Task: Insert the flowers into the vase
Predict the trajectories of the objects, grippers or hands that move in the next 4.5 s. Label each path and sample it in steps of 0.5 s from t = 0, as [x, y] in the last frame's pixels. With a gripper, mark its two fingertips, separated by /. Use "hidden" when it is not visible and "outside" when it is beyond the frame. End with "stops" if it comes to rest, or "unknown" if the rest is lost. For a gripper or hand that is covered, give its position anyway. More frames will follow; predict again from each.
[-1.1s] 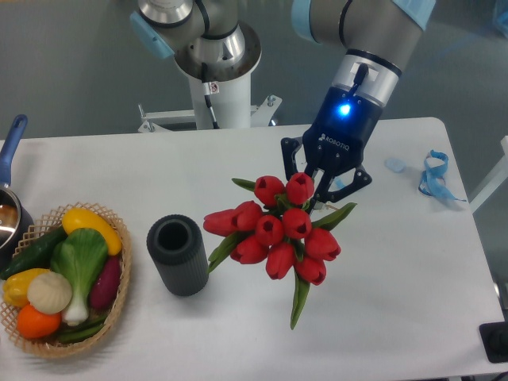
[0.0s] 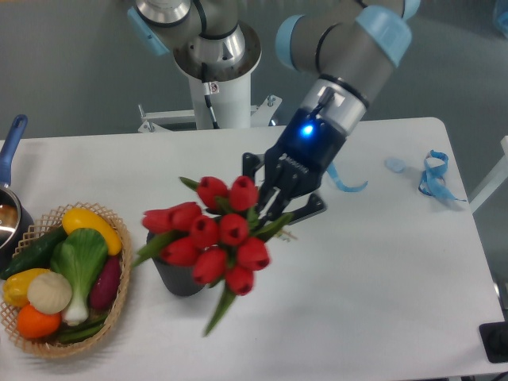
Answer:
red tulip bouquet: [217, 237] [149, 202] [132, 183] [130, 192] [135, 208] [140, 220] [147, 228] [154, 236] stops
gripper: [250, 239]/[245, 236] [177, 222]/[173, 216] [150, 208]/[147, 203] [150, 215]/[146, 209] [155, 227]/[152, 222] [158, 235]/[155, 230] [160, 242]/[157, 238] [175, 255]/[155, 222] [207, 240]/[178, 204] [328, 191]/[287, 174]

